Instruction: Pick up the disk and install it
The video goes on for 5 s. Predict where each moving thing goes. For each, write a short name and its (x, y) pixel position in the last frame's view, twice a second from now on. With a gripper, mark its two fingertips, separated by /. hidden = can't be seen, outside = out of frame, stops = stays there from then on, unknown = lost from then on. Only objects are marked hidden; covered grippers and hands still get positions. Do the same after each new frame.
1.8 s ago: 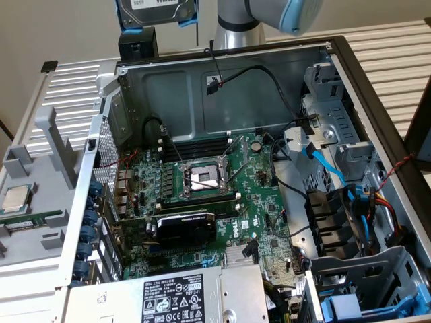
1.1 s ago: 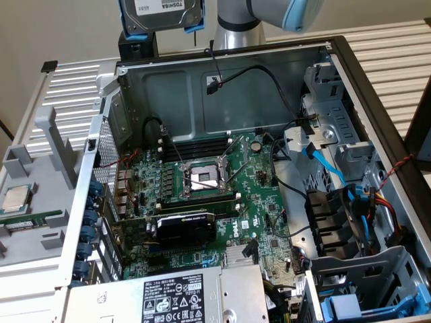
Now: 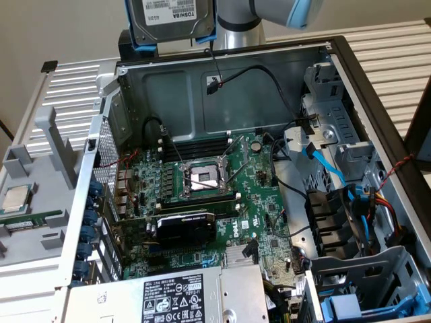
hard disk in blue caddy: (171, 19) (175, 21) (178, 23) (180, 24) (181, 26) (183, 27) (185, 28) (196, 28) (208, 28) (220, 28) (231, 28)

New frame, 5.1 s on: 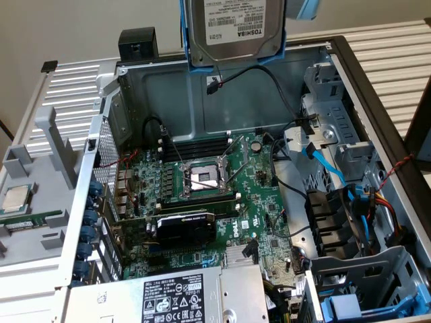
hard disk in blue caddy: (234, 28) (238, 30) (247, 31) (259, 32) (270, 34) (280, 37) (290, 39) (301, 41) (314, 45) (332, 50) (350, 54)

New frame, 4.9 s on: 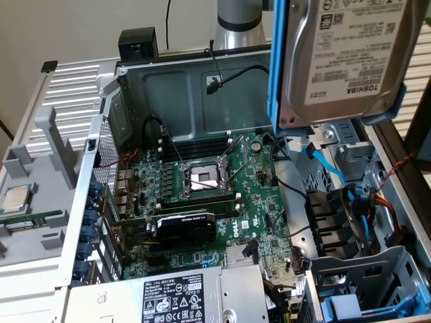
hard disk in blue caddy: (346, 54) (368, 56) (388, 60) (400, 67) (407, 78) (412, 89) (414, 101) (415, 111) (415, 121) (416, 130) (416, 134)

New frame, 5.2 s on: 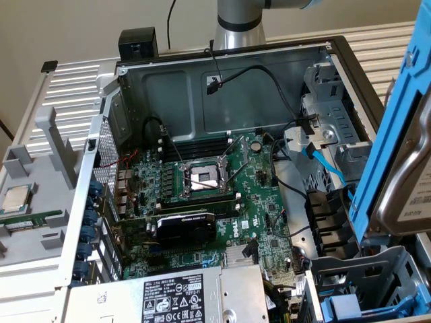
hard disk in blue caddy: (416, 136) (416, 136) (416, 136) (415, 136) (415, 136) (414, 134) (412, 131) (411, 129) (409, 127) (407, 128) (405, 126)

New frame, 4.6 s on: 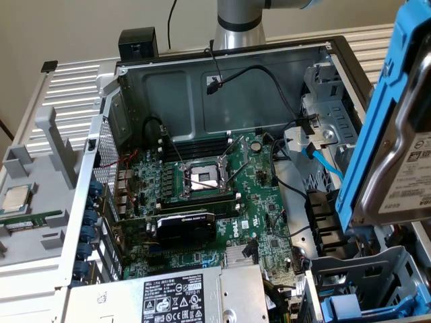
hard disk in blue caddy: (407, 129) (404, 125) (402, 124) (401, 124) (399, 128) (396, 134) (395, 143) (393, 156) (390, 167) stops
black robot gripper: outside outside outside outside outside (430, 112)/(422, 102) (430, 127)/(419, 116) (428, 145)/(415, 134) (426, 161)/(412, 149) (425, 164)/(411, 152) (424, 164)/(410, 152)

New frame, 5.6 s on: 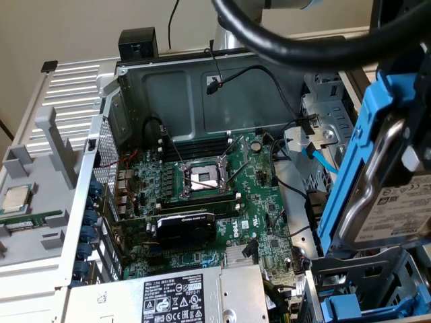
hard disk in blue caddy: (386, 171) (384, 169) (383, 168) (383, 169) (382, 172) (382, 176) (382, 181) (382, 184) (382, 185) stops
black robot gripper: (420, 166)/(405, 154) (416, 162)/(402, 151) (414, 160)/(400, 149) (414, 160)/(400, 149) (413, 165)/(399, 153) (411, 170)/(398, 158) (410, 176)/(397, 164) (410, 180)/(397, 167) (410, 181)/(397, 169) stops

